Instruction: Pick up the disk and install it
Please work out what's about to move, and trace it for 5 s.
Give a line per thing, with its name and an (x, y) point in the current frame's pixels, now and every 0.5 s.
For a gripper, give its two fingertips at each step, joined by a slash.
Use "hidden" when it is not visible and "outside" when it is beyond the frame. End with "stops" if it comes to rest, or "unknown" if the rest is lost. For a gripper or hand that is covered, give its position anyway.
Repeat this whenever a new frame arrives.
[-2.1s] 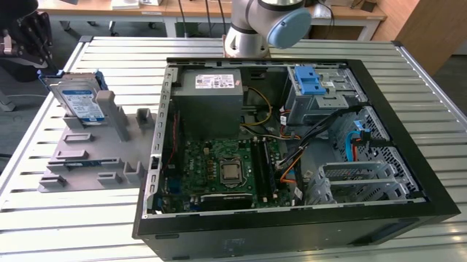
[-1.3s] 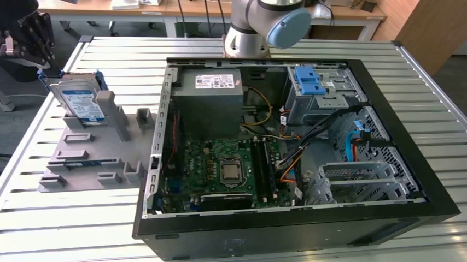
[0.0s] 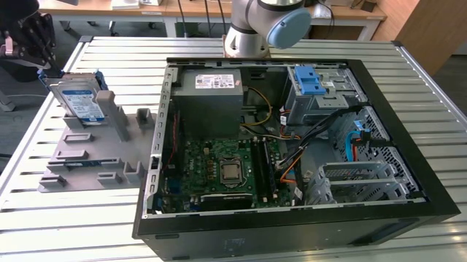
gripper: (57, 78)/(57, 78) (58, 76)/(55, 81) (59, 71)/(53, 82) (62, 69)/(52, 86) (61, 71)/(52, 88) (63, 75)/(55, 89) (63, 76)/(55, 89) (63, 75)/(55, 89) (63, 76)/(55, 89) (64, 77)/(56, 91) (66, 80)/(58, 94)

